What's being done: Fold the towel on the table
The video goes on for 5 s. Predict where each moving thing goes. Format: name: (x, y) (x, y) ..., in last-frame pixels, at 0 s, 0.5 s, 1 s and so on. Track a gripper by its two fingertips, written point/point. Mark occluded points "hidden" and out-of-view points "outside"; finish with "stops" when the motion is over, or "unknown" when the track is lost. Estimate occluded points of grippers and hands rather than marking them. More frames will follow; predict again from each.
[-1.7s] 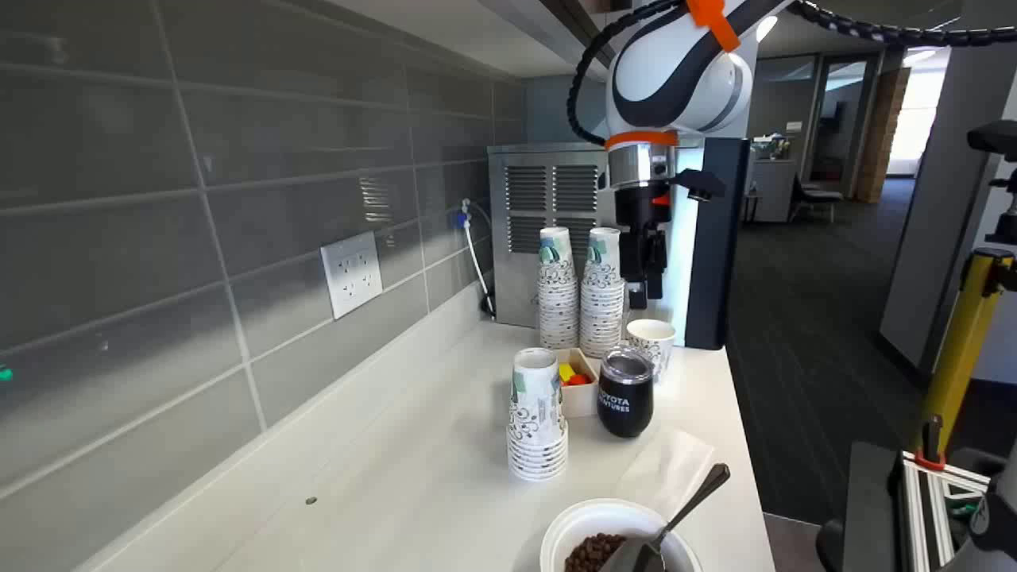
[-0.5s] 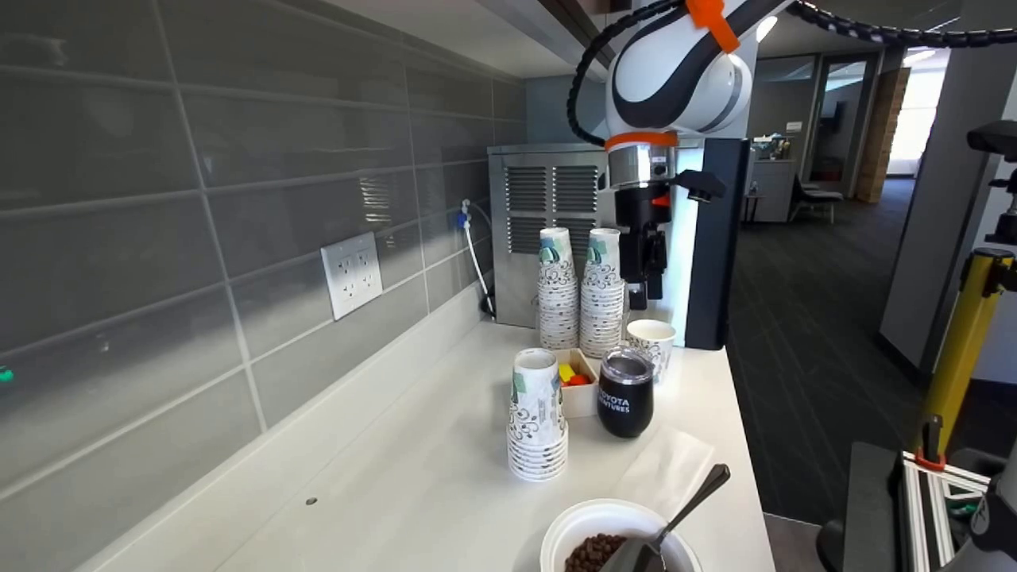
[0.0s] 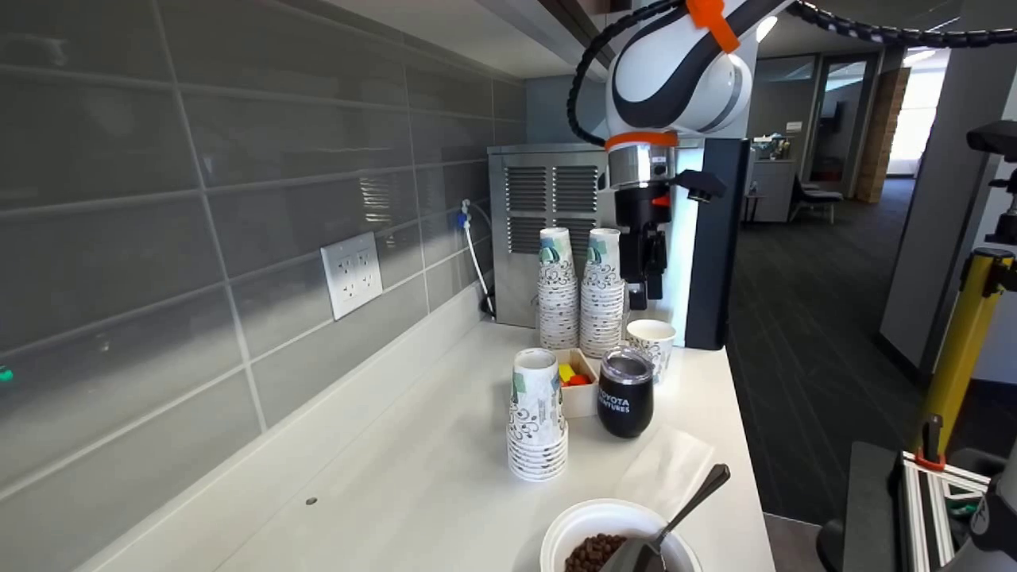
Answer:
black tumbler with clear lid: (625, 392) (625, 392) (625, 392) (625, 391) (622, 389) (620, 389) (618, 394) (615, 400) (609, 391) (600, 384) (590, 384)
small box of colored blocks: (561, 383) (561, 383) (561, 383) (561, 383) (556, 381) (553, 380) (550, 379) (546, 378) (542, 377) (538, 377) (530, 373)
gripper: (655, 299)/(640, 309) (665, 315)/(650, 327) (689, 343)/(669, 354) (674, 367)/(645, 374) (667, 380)/(635, 386) (660, 383)/(629, 391) (657, 395)/(629, 403) (666, 395)/(638, 402) (658, 389)/(627, 394) (637, 385)/(604, 388) (620, 391)/(586, 395)

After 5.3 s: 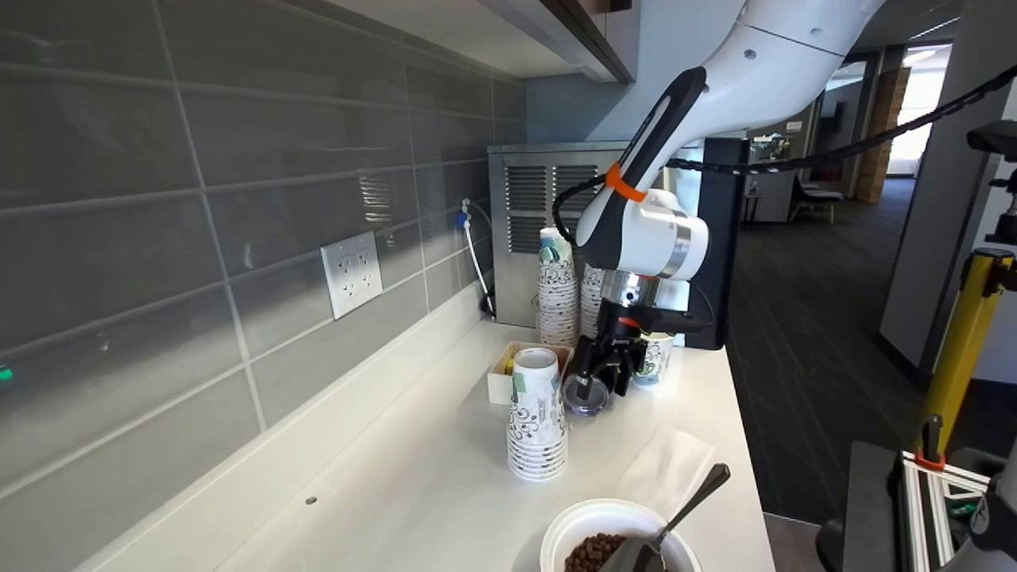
white paper towel: (663, 475) (663, 475) (663, 475) (663, 475) (663, 475) (663, 475) (661, 475) (661, 471) (677, 446) (695, 437) (704, 450)
gripper: (618, 395)/(584, 399) (642, 401)/(608, 407) (674, 405)/(638, 413) (675, 420)/(639, 431) (686, 424)/(650, 440) (681, 430)/(659, 441) (666, 434)/(665, 434) (666, 426)/(666, 427) (683, 397)/(682, 398) (704, 374)/(704, 375) (704, 382)/(703, 383)

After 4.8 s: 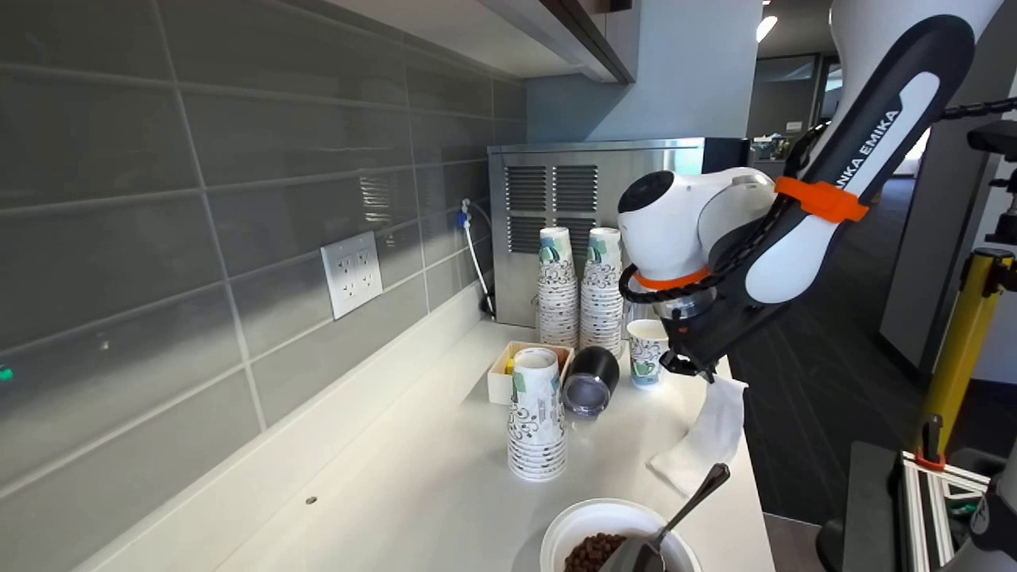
white paper towel: (705, 440) (702, 463) (691, 469) (672, 441) (659, 417) (684, 429) (692, 451) (685, 462) (692, 457) (701, 450) (703, 446)
gripper: (709, 377)/(708, 377) (697, 392)/(696, 392) (673, 399)/(673, 399) (654, 365)/(653, 366) (660, 342)/(660, 343) (688, 353)/(688, 354) (690, 387)/(689, 387) (671, 407)/(670, 407) (666, 403)/(665, 404) (705, 365)/(704, 366) (687, 387)/(686, 388)

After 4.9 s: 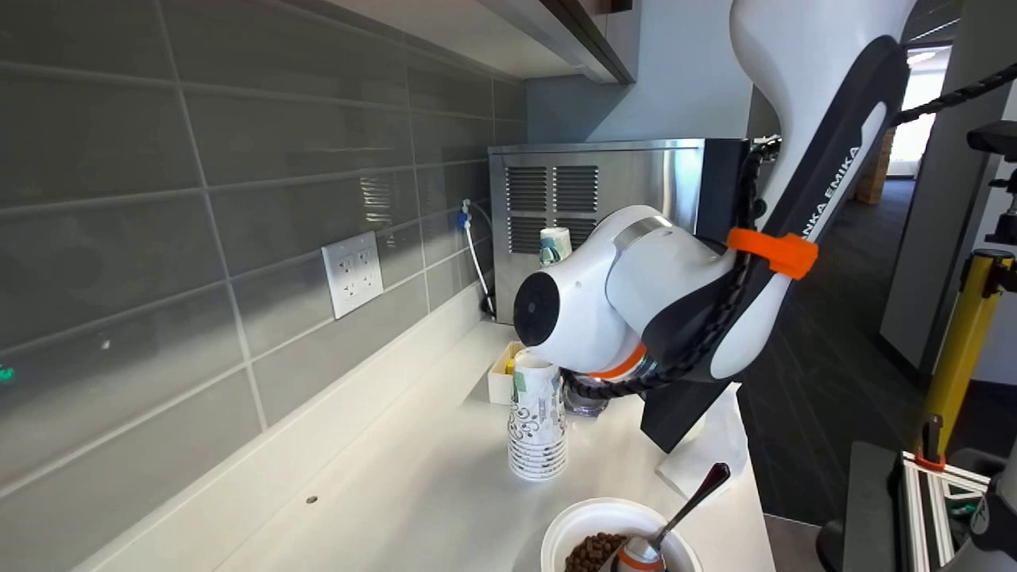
white paper towel: (707, 445) (693, 451) (679, 457) (674, 461) (671, 466) (667, 474) (663, 482) (655, 484) (646, 483) stops
gripper: (698, 373)/(697, 374) (663, 425)/(663, 426) (640, 451)/(639, 452) (629, 464)/(628, 464) (628, 471)/(627, 471) (627, 471)/(627, 472) (626, 471)/(626, 472) (620, 469)/(619, 470) (599, 475)/(598, 475) (600, 473)/(599, 473) (608, 470)/(599, 474)

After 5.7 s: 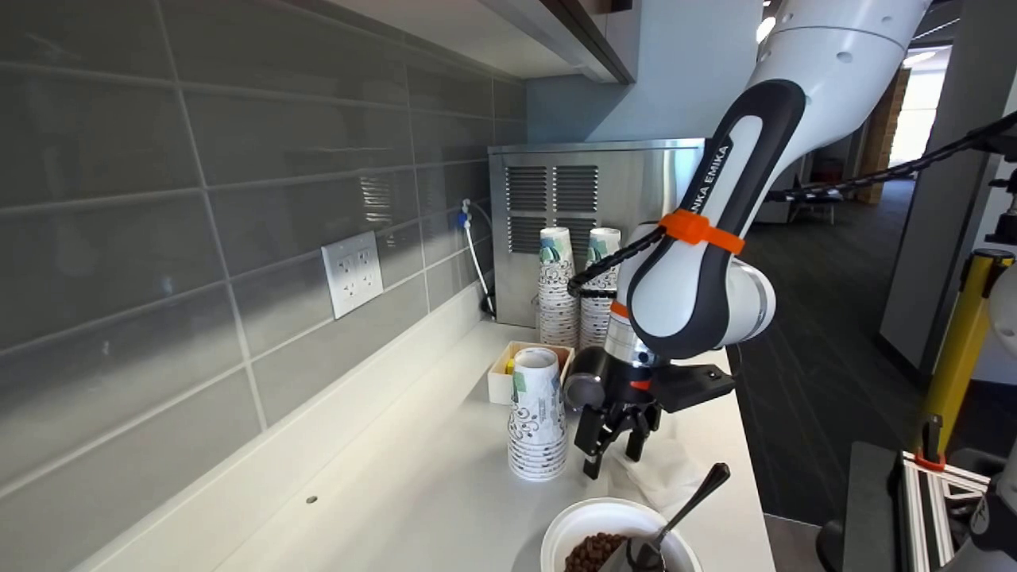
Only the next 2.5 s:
gripper: (630, 459)/(593, 476) (632, 457)/(594, 473) (625, 437)/(587, 451) (624, 421)/(586, 434) (641, 411)/(603, 427) (658, 393)/(623, 410)

